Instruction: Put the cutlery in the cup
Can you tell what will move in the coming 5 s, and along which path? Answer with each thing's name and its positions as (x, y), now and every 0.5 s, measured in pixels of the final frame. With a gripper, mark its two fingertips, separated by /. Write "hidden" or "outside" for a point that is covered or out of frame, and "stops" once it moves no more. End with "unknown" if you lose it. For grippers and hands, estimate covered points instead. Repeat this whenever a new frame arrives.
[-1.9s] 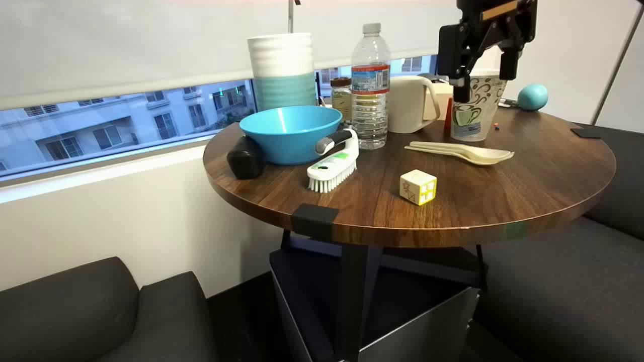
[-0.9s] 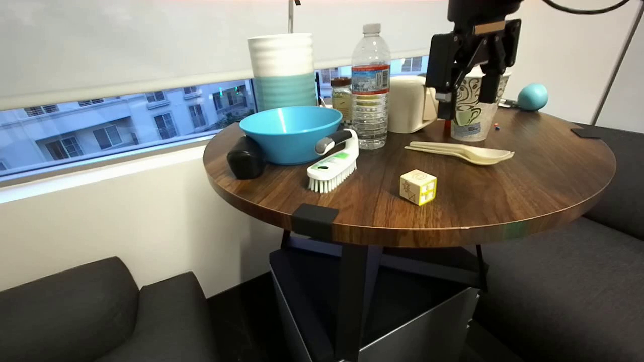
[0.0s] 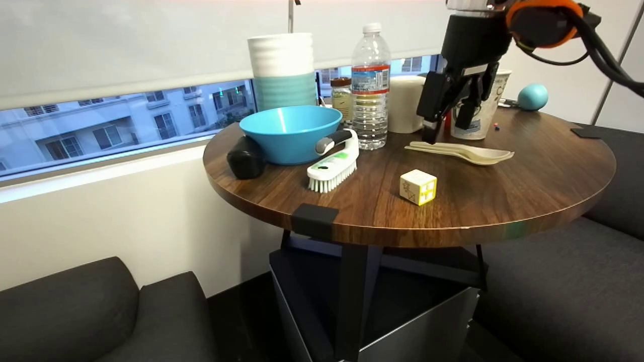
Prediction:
beige plastic spoon: (463, 155) (463, 155) (468, 147) (479, 127) (491, 107) (506, 58) (510, 25) (504, 24) (483, 31) (468, 35) (464, 35)
beige plastic fork: (466, 150) (466, 150) (471, 142) (483, 122) (495, 102) (510, 53) (514, 21) (508, 20) (486, 27) (471, 32) (467, 32)
gripper: (460, 127)/(429, 141) (446, 141)/(420, 152) (435, 148)/(423, 153) (432, 150)/(428, 151) (444, 123)/(440, 124) (467, 54)/(464, 54) (478, 15)/(475, 14) (479, 17)/(476, 16) (456, 22)/(455, 20) (448, 23)/(447, 21) (445, 24)/(444, 22)

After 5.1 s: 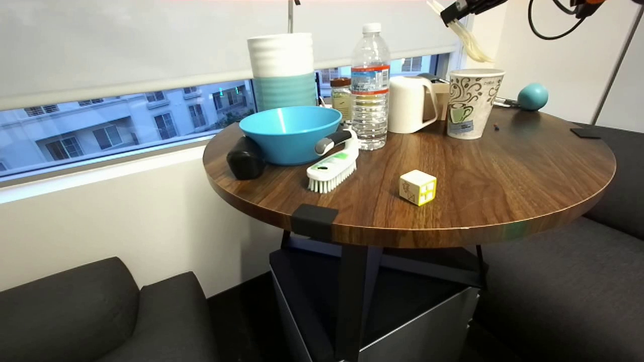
beige plastic spoon: (462, 35) (461, 47) (460, 43) (461, 51) (459, 63) (461, 71) (465, 77) (468, 83) (471, 90) (473, 97) (473, 97)
beige plastic fork: (465, 32) (464, 45) (463, 41) (464, 49) (462, 61) (464, 69) (468, 75) (471, 81) (474, 88) (476, 95) (476, 95)
gripper: (444, 21)/(443, 19) (441, 29)/(441, 27) (445, 21)/(444, 19) (444, 29)/(443, 27) (440, 41)/(440, 39) (440, 54)/(441, 53) (444, 60)/(445, 59) (451, 63)/(452, 61) (451, 65)/(453, 62) (454, 53)/(460, 45) outside

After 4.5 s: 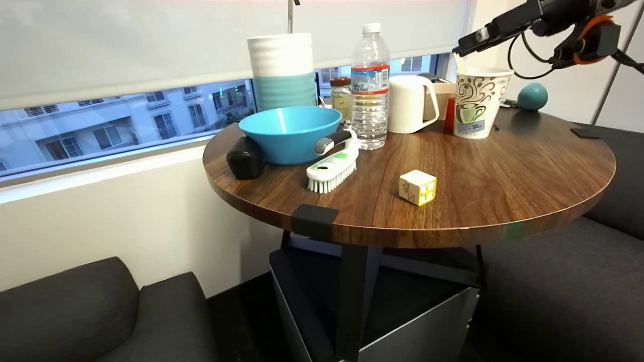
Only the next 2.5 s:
gripper: (453, 55)/(459, 48) (464, 1)/outside outside outside (503, 15)/outside (504, 31)/(492, 19)

